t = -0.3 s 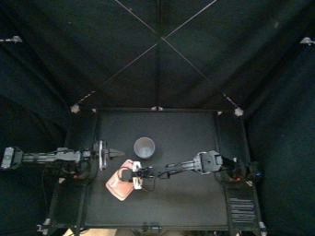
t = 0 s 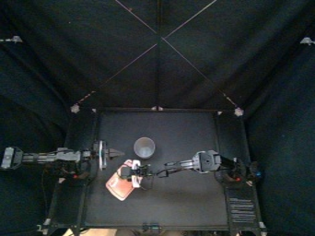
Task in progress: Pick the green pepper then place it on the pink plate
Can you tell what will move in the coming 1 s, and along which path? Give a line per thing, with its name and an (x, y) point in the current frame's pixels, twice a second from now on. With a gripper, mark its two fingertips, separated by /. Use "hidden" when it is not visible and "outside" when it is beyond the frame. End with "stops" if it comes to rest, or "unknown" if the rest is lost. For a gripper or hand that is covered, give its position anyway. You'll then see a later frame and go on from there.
right gripper: (126, 172)/(127, 179) (125, 169)/(126, 182) (133, 172)/(134, 187)

